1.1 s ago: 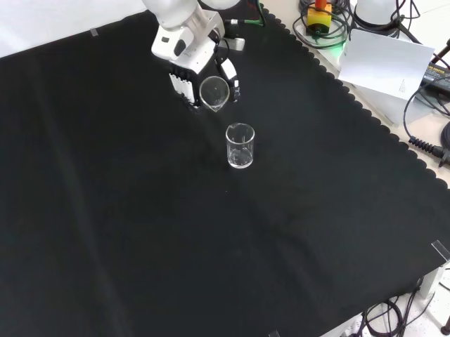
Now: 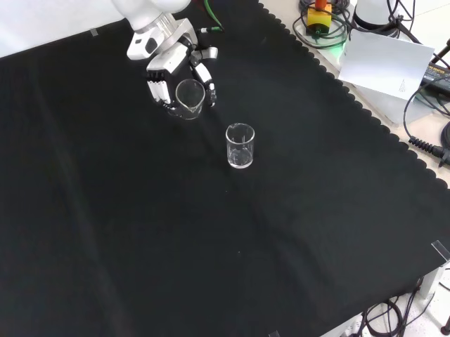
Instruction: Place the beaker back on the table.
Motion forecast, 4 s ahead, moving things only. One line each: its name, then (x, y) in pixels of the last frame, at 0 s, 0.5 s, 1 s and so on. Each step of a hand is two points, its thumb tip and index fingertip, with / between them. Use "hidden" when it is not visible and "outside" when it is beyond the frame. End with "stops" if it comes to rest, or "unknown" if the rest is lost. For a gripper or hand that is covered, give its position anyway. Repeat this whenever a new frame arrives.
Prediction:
clear glass beaker with spout: (189, 99) (188, 107) (184, 111) (179, 115) (177, 117) (179, 120) stops
white five-fingered robot hand: (212, 104)/(173, 110) (210, 111)/(171, 117) (206, 115)/(168, 121) (200, 118)/(164, 125) (199, 121)/(163, 128) (200, 124)/(164, 130) (202, 124)/(164, 128) (198, 125)/(161, 127) (199, 124)/(156, 127)

